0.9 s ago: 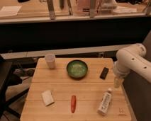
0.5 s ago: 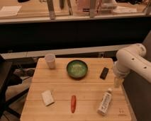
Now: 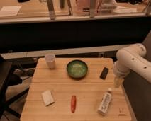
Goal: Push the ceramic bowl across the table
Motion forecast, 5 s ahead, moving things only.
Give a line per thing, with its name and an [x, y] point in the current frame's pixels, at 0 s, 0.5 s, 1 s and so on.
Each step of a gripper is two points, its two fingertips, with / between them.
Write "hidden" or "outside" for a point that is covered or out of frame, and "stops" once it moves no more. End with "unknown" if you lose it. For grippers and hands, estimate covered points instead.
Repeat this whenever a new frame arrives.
robot's right gripper: [117, 87]/[113, 70] [117, 87]/[113, 70] [117, 87]/[113, 70] [113, 84]/[109, 68] [109, 81]/[104, 65] [105, 78]/[100, 63] [103, 77]/[98, 63] [102, 76]/[96, 63] [101, 76]/[95, 63] [100, 77]/[95, 63] [98, 75]/[95, 66]

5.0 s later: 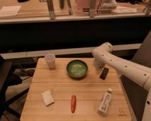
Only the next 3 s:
green ceramic bowl: [77, 69] [77, 69] [77, 69] [75, 69] [74, 69] [72, 69] [71, 67]
robot's right gripper: [98, 75]/[95, 66] [97, 71]/[97, 70] [97, 71]/[97, 70] [94, 71]/[94, 71] [89, 72]/[88, 71] [83, 73]/[83, 72] [79, 74]/[78, 74]

